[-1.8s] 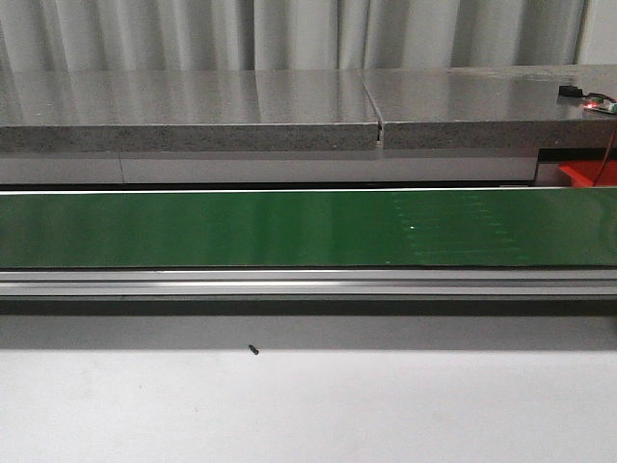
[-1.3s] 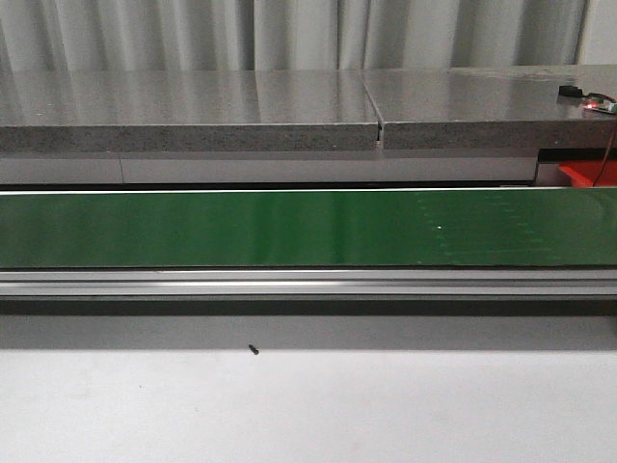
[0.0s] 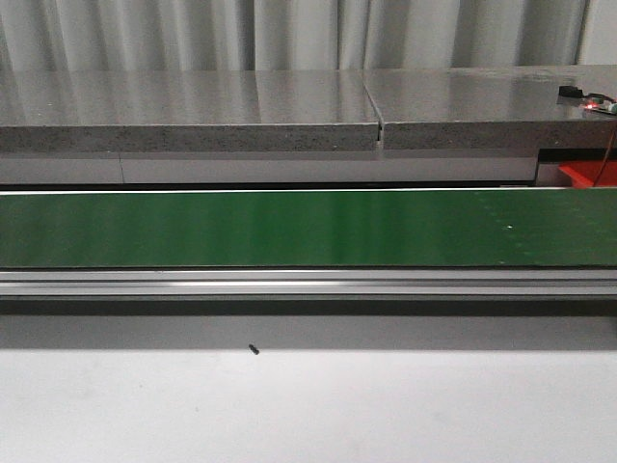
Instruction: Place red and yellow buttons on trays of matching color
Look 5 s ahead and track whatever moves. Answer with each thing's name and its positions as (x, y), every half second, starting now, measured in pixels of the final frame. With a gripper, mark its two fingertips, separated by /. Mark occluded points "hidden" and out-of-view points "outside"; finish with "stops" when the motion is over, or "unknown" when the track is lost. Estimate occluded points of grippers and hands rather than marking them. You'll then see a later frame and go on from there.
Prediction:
yellow push button: hidden hidden (4, 205) (21, 199) (39, 193) (59, 189) (84, 189) (109, 188) (135, 188) (162, 188) (191, 188)

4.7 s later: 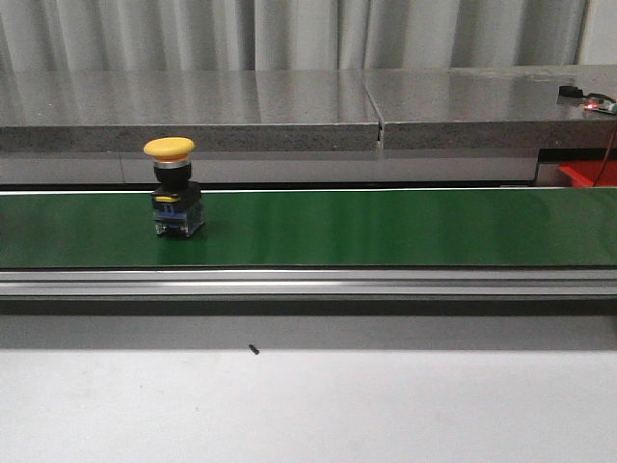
yellow push button: (174, 188) (202, 188) (230, 188) (258, 187) (283, 187) (308, 187) (335, 186) (363, 186) (391, 167) (419, 148) hidden
red push button: hidden hidden hidden (5, 202) (16, 193) (30, 185) (53, 184) (80, 184) (105, 184) (131, 183) (156, 183)
robot's right gripper: outside outside outside outside outside outside (489, 113)/(551, 127) (381, 151)/(437, 158) (367, 172)/(415, 174) (378, 158)/(412, 162) (593, 82)/outside

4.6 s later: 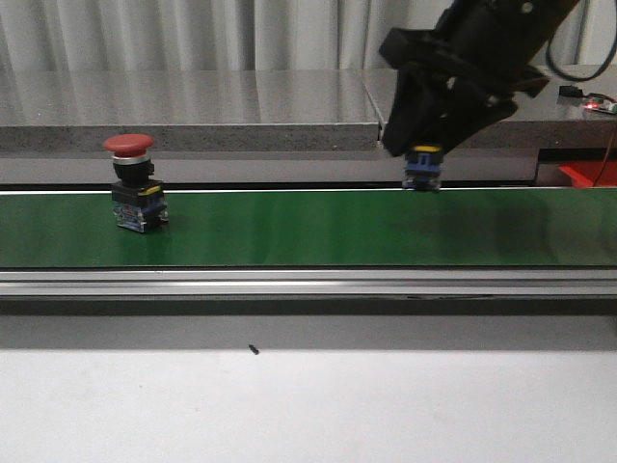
red push button: (136, 183) (162, 183) (187, 183) (213, 183) (240, 183) (267, 182) (293, 182) (320, 182) (346, 181) (375, 181) (403, 181)
robot's right gripper: (399, 141)/(433, 146) outside outside outside outside outside outside outside outside (504, 133)/(547, 135) (447, 133)/(485, 128)

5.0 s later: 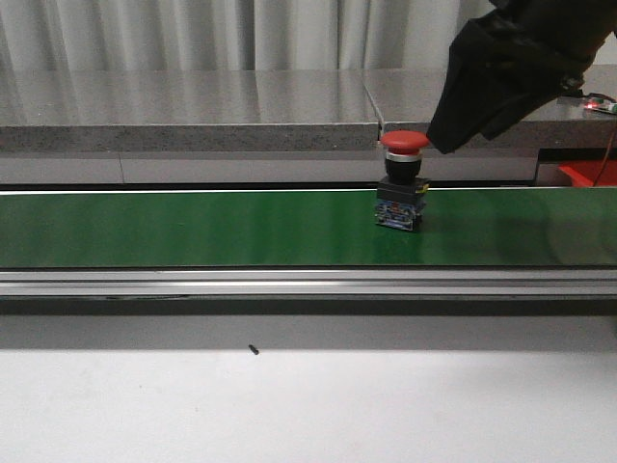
red push button: (403, 181) (430, 181) (448, 179) (592, 46) hidden hidden hidden hidden hidden hidden hidden
robot's right gripper: (447, 133)/(485, 128) (428, 147)/(465, 142) (427, 153)/(455, 151) (576, 16)/(607, 24) outside outside outside outside outside outside outside

